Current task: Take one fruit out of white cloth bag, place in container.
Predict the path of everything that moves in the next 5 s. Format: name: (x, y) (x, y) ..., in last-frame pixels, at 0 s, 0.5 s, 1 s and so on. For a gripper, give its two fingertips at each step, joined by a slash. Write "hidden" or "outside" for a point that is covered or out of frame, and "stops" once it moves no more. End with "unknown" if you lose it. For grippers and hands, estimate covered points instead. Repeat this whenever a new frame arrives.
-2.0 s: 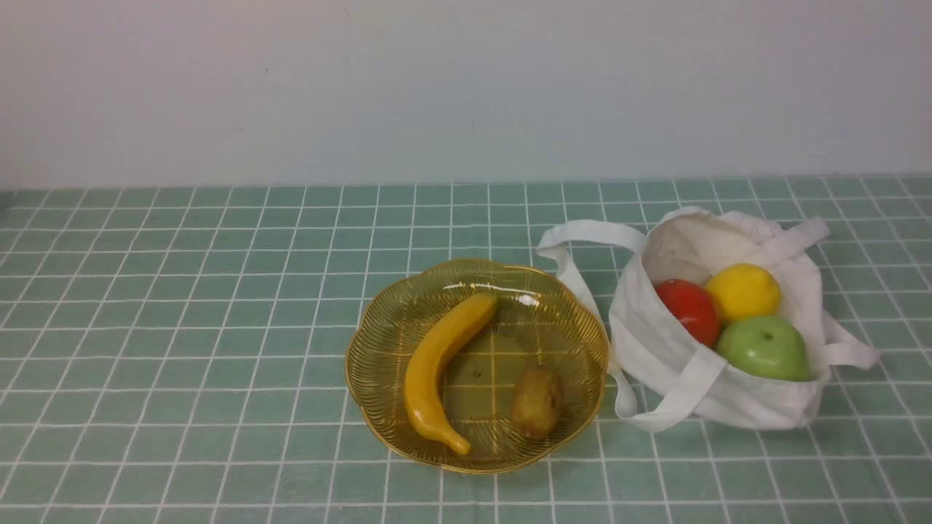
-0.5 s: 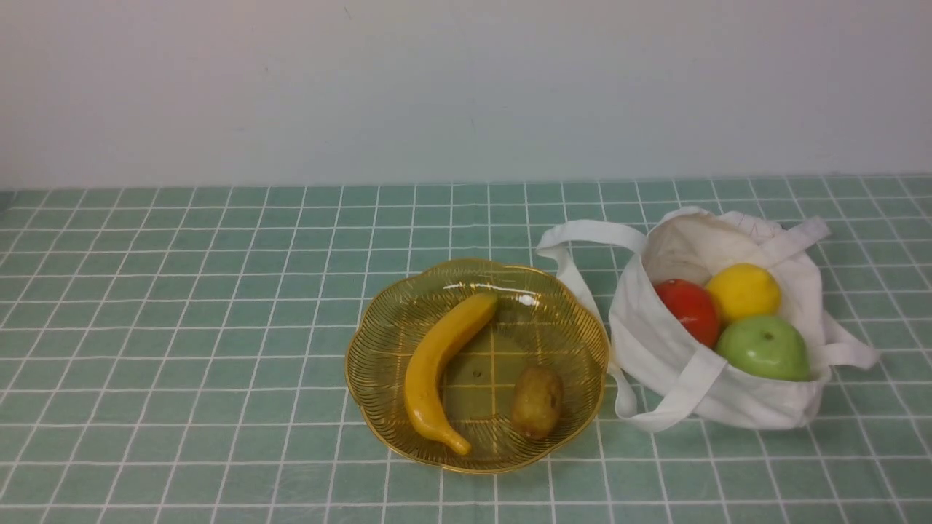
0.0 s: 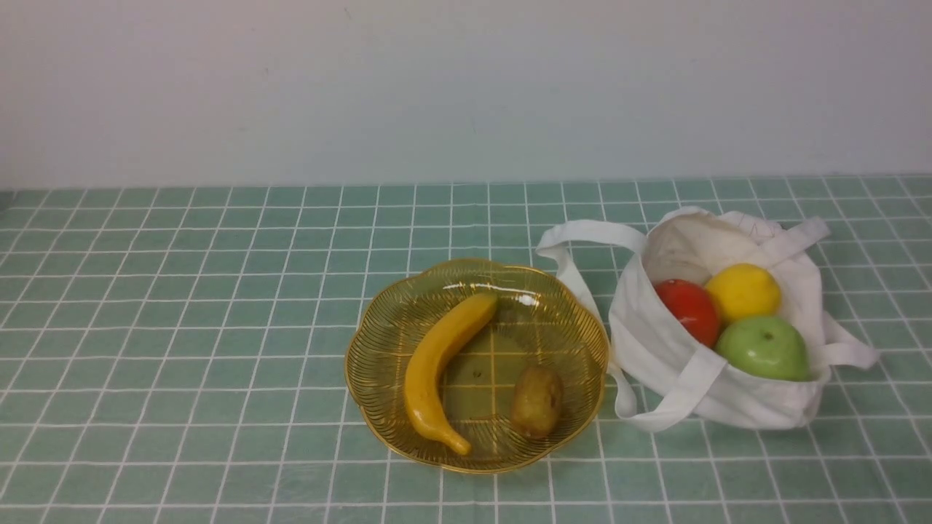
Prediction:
green apple: (762, 354) (762, 354) (762, 354) (762, 354) (763, 357) (762, 358) (779, 342) (767, 223) (625, 297) (501, 359) (463, 371)
yellow lemon: (743, 295) (743, 295) (743, 295) (743, 295) (743, 295) (743, 295) (744, 300) (754, 339) stops
robot's right gripper: outside outside (883, 352)/(884, 352) (766, 293)/(826, 296) (732, 334)/(809, 342) (736, 337)/(801, 343) (754, 310)/(822, 311) (740, 185)/(812, 190) (514, 297)/(573, 285) (482, 328)/(548, 326) (461, 278)/(528, 272)

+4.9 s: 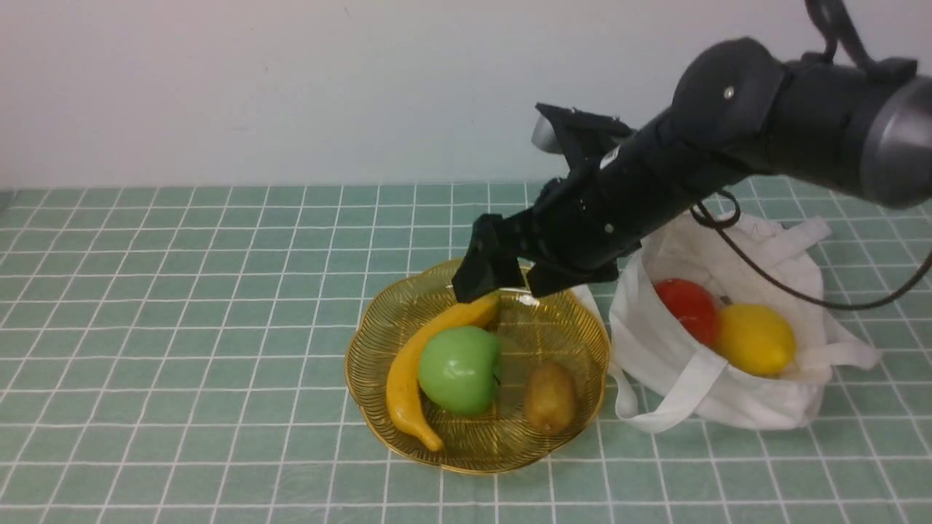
robot's right gripper: (461, 291)/(528, 286) (549, 220)/(580, 216) (782, 272)/(782, 272) outside outside outside outside outside outside outside outside

